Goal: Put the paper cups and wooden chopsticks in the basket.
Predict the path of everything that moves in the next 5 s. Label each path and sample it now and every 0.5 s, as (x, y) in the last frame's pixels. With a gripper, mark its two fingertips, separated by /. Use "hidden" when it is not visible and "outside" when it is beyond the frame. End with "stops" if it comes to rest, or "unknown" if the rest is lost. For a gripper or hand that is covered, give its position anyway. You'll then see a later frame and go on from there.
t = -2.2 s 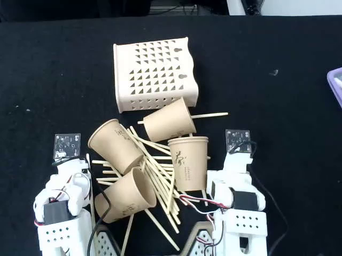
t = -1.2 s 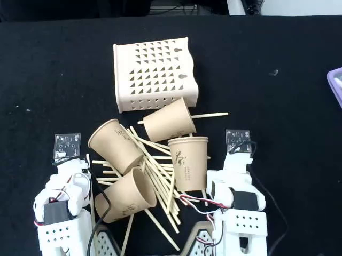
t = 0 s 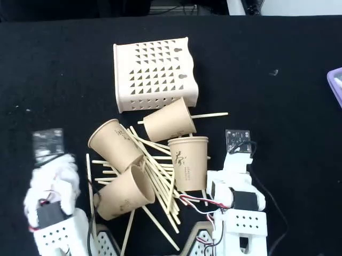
beige plastic basket: (155, 75) (155, 75) (155, 75) (152, 73) (131, 62) (95, 54) (97, 53) (102, 52) (101, 54) (101, 55) (139, 61)
left gripper: (66, 164)/(63, 164) (23, 114)/(19, 116) (78, 76)/(69, 78) (113, 73)/(110, 85) (96, 70)/(95, 81) (80, 75)/(77, 87) (89, 51)/(83, 62) (94, 53)/(90, 59) (93, 53)/(89, 58) (92, 53)/(89, 57) (127, 60)/(124, 61)
right gripper: (220, 174)/(224, 174) (239, 127)/(245, 128) (236, 96)/(255, 92) (215, 108)/(233, 107) (217, 117)/(234, 116) (216, 118)/(234, 117) (216, 118)/(234, 117) (216, 118)/(234, 117) (216, 118)/(234, 117) (216, 118)/(234, 117) (233, 102)/(252, 102)

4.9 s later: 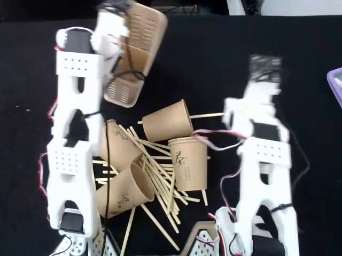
beige plastic basket: (133, 55) (166, 85) (173, 93) (177, 91) (178, 80) (178, 76) (178, 75) (172, 77) (148, 81) (152, 87) (150, 75)
brown paper cup: (168, 122) (170, 125) (184, 129) (184, 127) stops
brown paper cup: (189, 163) (190, 164) (195, 171) stops
wooden chopstick: (96, 205) (102, 205) stops
left gripper: (121, 55)/(117, 58) (154, 78)/(150, 75) (162, 90)/(159, 86) (170, 85)/(155, 79) (151, 61)/(136, 64) (137, 76)/(124, 79) (139, 61)/(129, 66) (144, 78)/(131, 82) (121, 76)/(107, 81) (122, 76)/(110, 82) (116, 61)/(106, 69)
right gripper: (234, 106)/(253, 107) (228, 86)/(249, 85) (200, 86)/(220, 82) (213, 82)/(231, 80) (213, 78)/(224, 78) (214, 74)/(222, 73) (213, 73)/(221, 71) (206, 76)/(214, 74) (185, 82)/(193, 79) (186, 85)/(196, 83) (188, 64)/(204, 61)

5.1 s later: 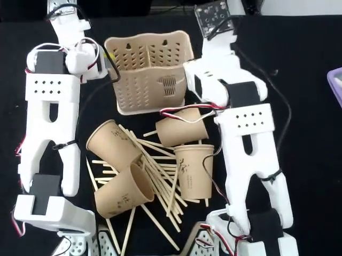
brown paper cup: (182, 127) (182, 127) (182, 127) (177, 119) (198, 124) (212, 117) (223, 107) (228, 101) (224, 101) (240, 116) (263, 137)
wooden chopstick: (186, 122) (186, 122) (186, 122) (183, 116) (181, 111) stops
wooden chopstick: (202, 159) (202, 159) (202, 159) (202, 158) (205, 157) (209, 157) (212, 157) stops
left gripper: (115, 58)/(105, 66) (95, 86)/(87, 92) (75, 115)/(68, 118) (80, 131)/(75, 135) stops
right gripper: (188, 60)/(205, 57) (190, 92)/(205, 86) (192, 124)/(205, 115) (190, 121)/(197, 117) (205, 123)/(211, 120) (217, 114)/(222, 111) (227, 102)/(232, 99) (232, 96)/(236, 93) (235, 96)/(240, 92) (253, 108)/(257, 105) (272, 127)/(278, 124)

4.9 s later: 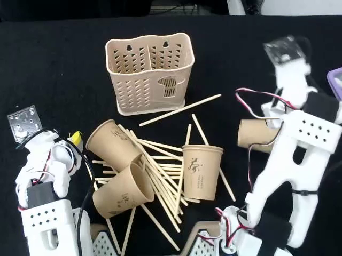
brown paper cup: (263, 135) (262, 144) (259, 142) hidden hidden hidden (262, 49) (202, 38) (174, 36) (168, 38) (169, 41)
right gripper: (271, 125)/(277, 122) (276, 137)/(282, 133) (271, 138)/(280, 131) (263, 138)/(270, 133) (254, 139)/(261, 136) (245, 130)/(251, 128) (233, 80)/(240, 77) (181, 50)/(187, 47) (158, 49)/(163, 46) (151, 50)/(156, 46) (150, 50)/(157, 47)

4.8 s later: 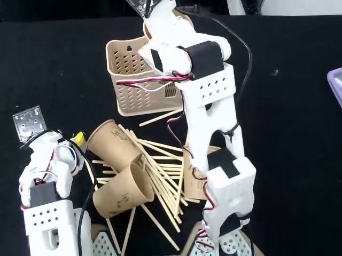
brown paper cup: (168, 37) (169, 47) (169, 60) stops
brown paper cup: (201, 172) (201, 172) (201, 172) (201, 172) (201, 173) (201, 174) (207, 160) (217, 93) (197, 38) (185, 27) (183, 31)
right gripper: (150, 47)/(155, 44) (151, 55)/(159, 51) (161, 47)/(176, 42) (190, 142)/(197, 130) (197, 162)/(201, 153) (199, 164)/(202, 158) (204, 158)/(207, 153) (205, 109)/(208, 105) (186, 58)/(190, 54) (175, 46)/(179, 42) (173, 49)/(177, 45)

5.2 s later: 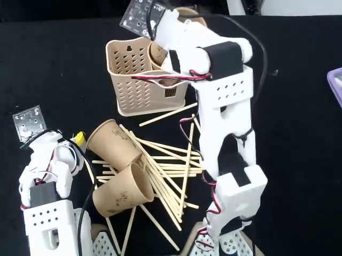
brown paper cup: (180, 35) (178, 42) (171, 53) (169, 55) stops
brown paper cup: (125, 191) (125, 191) (125, 191) (125, 191) (125, 191) (122, 187) (130, 170) (173, 100) (187, 33) (173, 41) (169, 52)
brown paper cup: (113, 146) (113, 146) (113, 146) (113, 146) (113, 146) (108, 144) (104, 141) (108, 143) (104, 149) stops
left gripper: (83, 132)/(79, 135) (83, 132)/(79, 135) (83, 132)/(79, 135) (83, 132)/(79, 135) (74, 130)/(69, 132) (59, 128)/(54, 131) (47, 127)/(42, 130) stops
right gripper: (171, 53)/(175, 49) (170, 60)/(175, 54) (164, 54)/(174, 45) (156, 102)/(165, 90) (136, 180)/(141, 166) (126, 189)/(129, 179) (129, 175)/(131, 169) (159, 121)/(163, 116) (172, 55)/(176, 50) (164, 54)/(169, 48) (162, 46)/(172, 35)

